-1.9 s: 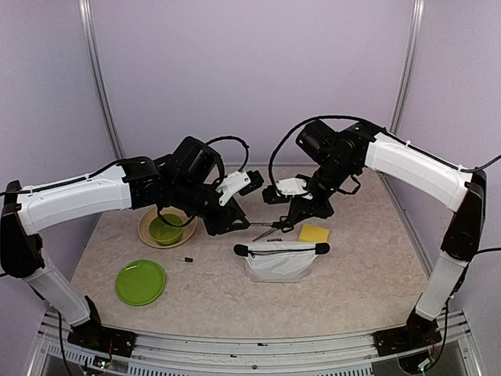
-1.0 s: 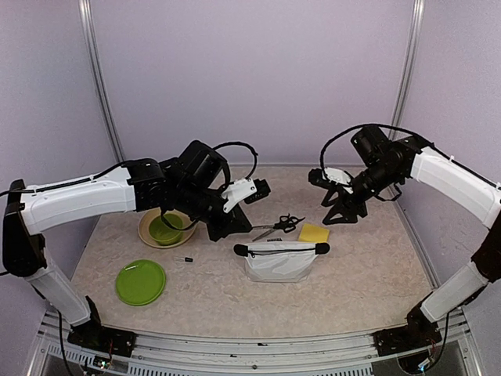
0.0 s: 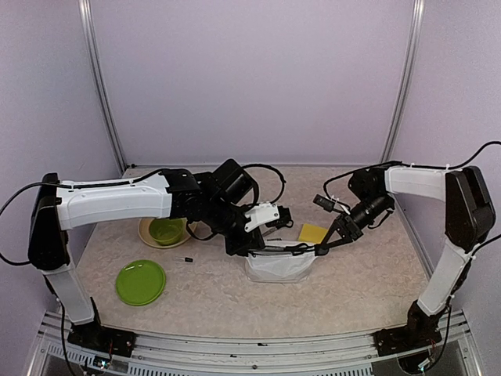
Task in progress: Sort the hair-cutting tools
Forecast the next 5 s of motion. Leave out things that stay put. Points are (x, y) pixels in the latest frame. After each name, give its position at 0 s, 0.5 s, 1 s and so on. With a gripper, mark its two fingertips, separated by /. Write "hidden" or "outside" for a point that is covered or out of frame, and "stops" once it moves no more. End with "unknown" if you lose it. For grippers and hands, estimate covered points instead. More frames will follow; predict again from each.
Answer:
robot's left gripper: (263, 247)/(263, 248) (262, 245)/(262, 246) (259, 250)/(259, 251) (268, 250)/(268, 251) (265, 250)/(265, 250) (268, 253)/(268, 253) (276, 241)/(279, 259) (230, 192)/(244, 201) (246, 239)/(255, 239) (254, 249)/(255, 248) (253, 247)/(254, 247)
robot's right gripper: (323, 247)/(323, 246) (322, 247)/(322, 247) (321, 246)/(321, 246) (321, 246)/(321, 246) (322, 247)/(322, 247) (322, 244)/(322, 244) (324, 242)/(324, 241) (321, 226)/(321, 221) (279, 251)/(278, 243) (275, 264)/(274, 255) (274, 257)/(274, 256)

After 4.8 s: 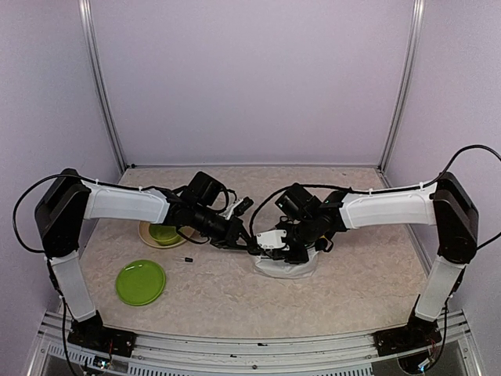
white mesh zipper pouch: (287, 256) (286, 255) (287, 254) (287, 253) (287, 253) (287, 255) (283, 275) (279, 292) (276, 284) stops
robot's left gripper: (254, 248)/(254, 248) (250, 248)/(251, 248) (250, 247)/(250, 247) (249, 247)/(249, 247) (248, 248)/(249, 248) (250, 252)/(251, 251) (248, 277)/(248, 277) (238, 285)/(238, 285) (234, 269)/(237, 269) (214, 236)/(227, 240) (213, 218)/(227, 224)
robot's right gripper: (275, 259)/(274, 256) (278, 255)/(278, 255) (283, 250)/(283, 250) (287, 250)/(287, 240) (326, 220)/(330, 212) (328, 239)/(330, 236) (324, 266)/(324, 266) (322, 270)/(322, 270) (318, 263)/(318, 262) (320, 245)/(319, 240) (319, 210)/(321, 203)

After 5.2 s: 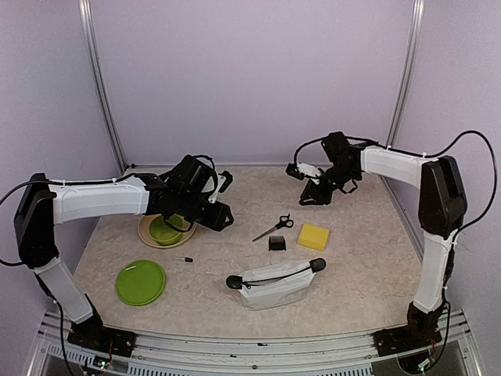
robot's left gripper: (219, 216)/(232, 221) (218, 222)/(231, 226) (217, 225)/(230, 230) (217, 226)/(230, 231) (216, 225)/(229, 230) (209, 215)/(222, 216) (214, 221)/(226, 221) (209, 230)/(222, 230) (208, 233)/(220, 233) stops
robot's right gripper: (301, 204)/(302, 199) (287, 227)/(287, 221) (290, 232)/(290, 226) (290, 234)/(290, 231) (289, 232)/(289, 231) (284, 231)/(284, 231) (288, 229)/(286, 222) (292, 227)/(288, 221) (290, 230)/(286, 225) (290, 230)/(289, 229) (291, 226)/(290, 226)

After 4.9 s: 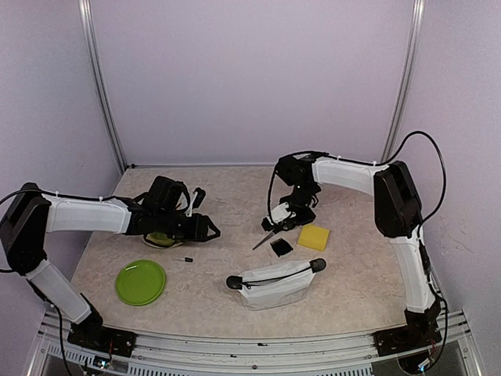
robot's left gripper: (206, 234)/(219, 234) (216, 232)/(228, 230) (214, 236)/(225, 234) (214, 236)/(226, 234) (217, 240)/(228, 238) (216, 241)/(228, 239) (216, 241)/(228, 239) (217, 236)/(230, 232) (233, 237)/(244, 230) (237, 230)/(247, 223) (237, 232)/(247, 225)
robot's right gripper: (291, 228)/(291, 228) (295, 229)/(290, 222) (290, 228)/(287, 223) (296, 232)/(293, 227) (301, 237)/(298, 233) (298, 234)/(294, 229) (298, 237)/(297, 235) (296, 236)/(296, 235) (290, 229)/(290, 229) (292, 236)/(289, 231) (292, 237)/(291, 234)

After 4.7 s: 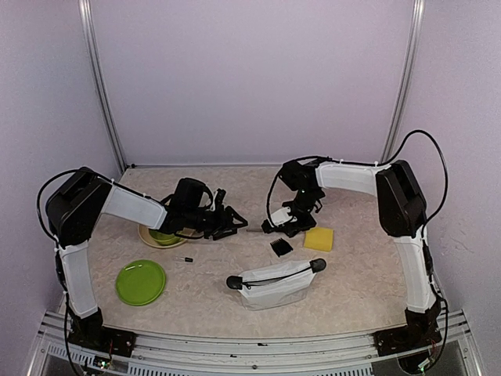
black-handled hair scissors: (275, 230) (276, 229) (277, 227) (277, 225) (277, 225) (278, 222) (278, 212) (283, 205) (280, 213) (272, 228) (274, 234)
robot's left gripper: (237, 231)/(246, 224) (237, 232)/(247, 225) (241, 232)/(250, 225) (243, 232)/(252, 225) (247, 224)/(252, 218) (255, 212)/(255, 212) (250, 179)/(250, 178) (256, 190)/(256, 191) (255, 194)/(255, 194) (251, 193)/(259, 202) (255, 234)/(260, 244)
robot's right gripper: (291, 237)/(289, 233) (293, 236)/(292, 235) (292, 236)/(292, 235) (289, 234)/(289, 233) (289, 234)/(289, 234) (292, 235)/(290, 230) (307, 190)/(308, 179) (314, 202)/(309, 195) (295, 219)/(294, 217) (292, 229)/(292, 228) (289, 235)/(289, 234)

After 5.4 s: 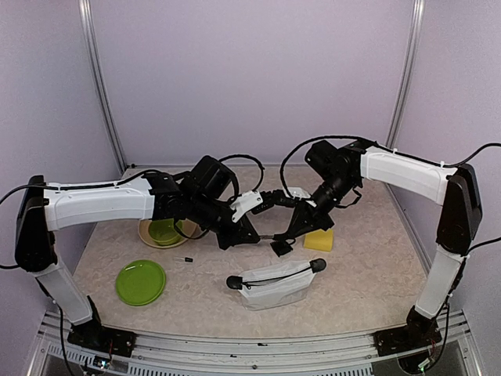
black-handled hair scissors: (277, 237) (278, 233) (291, 268) (290, 270) (288, 270) (284, 274) hidden hidden hidden hidden hidden
robot's left gripper: (257, 239)/(258, 240) (252, 238)/(252, 239) (266, 269)/(266, 270) (266, 272)/(266, 273) (266, 272)/(267, 272) (265, 277)/(265, 277) (268, 271)/(272, 283) (236, 242)/(246, 252) (218, 279)/(228, 280) (230, 283)/(237, 282) (237, 285)/(239, 284)
robot's right gripper: (290, 237)/(289, 235) (309, 240)/(306, 230) (319, 261)/(317, 253) (319, 269)/(318, 267) (319, 264)/(319, 264) (319, 264)/(319, 263) (318, 263)/(318, 262) (318, 262)/(318, 260) (302, 240)/(301, 234) (270, 268)/(267, 262) (267, 285)/(263, 278)

